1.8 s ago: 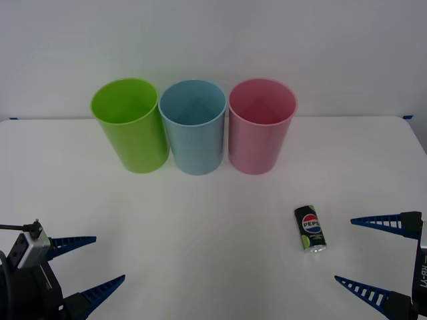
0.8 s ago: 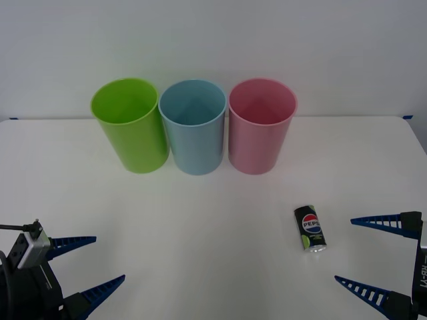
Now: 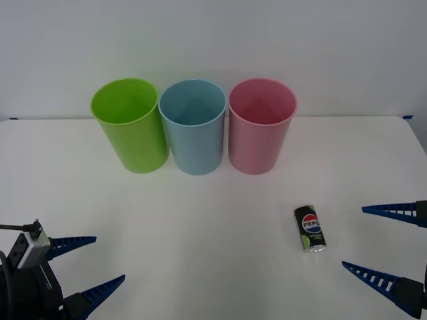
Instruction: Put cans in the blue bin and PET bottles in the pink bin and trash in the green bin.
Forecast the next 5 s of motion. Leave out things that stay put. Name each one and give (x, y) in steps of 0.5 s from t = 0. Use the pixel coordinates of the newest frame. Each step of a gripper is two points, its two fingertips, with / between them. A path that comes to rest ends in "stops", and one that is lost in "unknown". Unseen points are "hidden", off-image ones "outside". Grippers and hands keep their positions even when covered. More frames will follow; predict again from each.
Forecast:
robot's right gripper: (347, 263)/(364, 212) (343, 240)/(373, 204) (349, 236)/(387, 214) (342, 232)/(382, 215) (329, 232)/(368, 216) (317, 234)/(355, 219) (306, 231)/(342, 216) (297, 231)/(332, 217) (290, 232)/(325, 219) (285, 232)/(319, 219) (285, 231)/(318, 219)

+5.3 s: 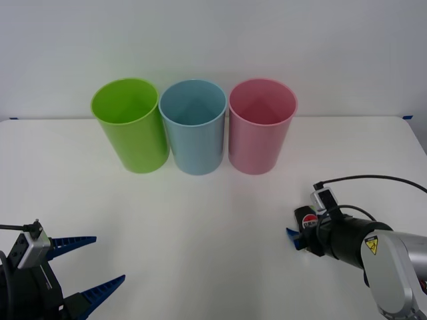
black Pepsi can: (310, 229) (311, 228) (311, 218) (327, 213) (351, 195) (330, 142) (274, 93) (229, 72) (206, 67) (194, 72) (191, 85)
robot's right gripper: (290, 232)/(317, 221) (303, 226)/(307, 224) (299, 212)/(304, 210) (312, 211)/(316, 207) (333, 189)/(336, 185) (308, 131)/(312, 126) (252, 82)/(257, 78) (212, 66)/(217, 62) (190, 62)/(195, 58) (182, 70)/(187, 67) (178, 74)/(184, 71)

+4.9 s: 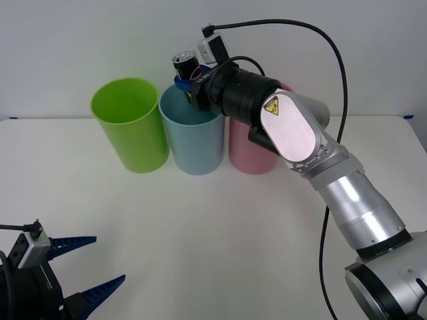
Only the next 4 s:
black Pepsi can: (191, 79) (190, 101) hidden hidden hidden hidden hidden hidden hidden
robot's right gripper: (179, 74)/(184, 71) (168, 79)/(191, 65) (164, 80)/(196, 61) (182, 43)/(217, 23) (259, 77)/(292, 51) (321, 159)/(350, 121) (338, 228)/(366, 187) (348, 271)/(370, 225) (348, 276)/(369, 230)

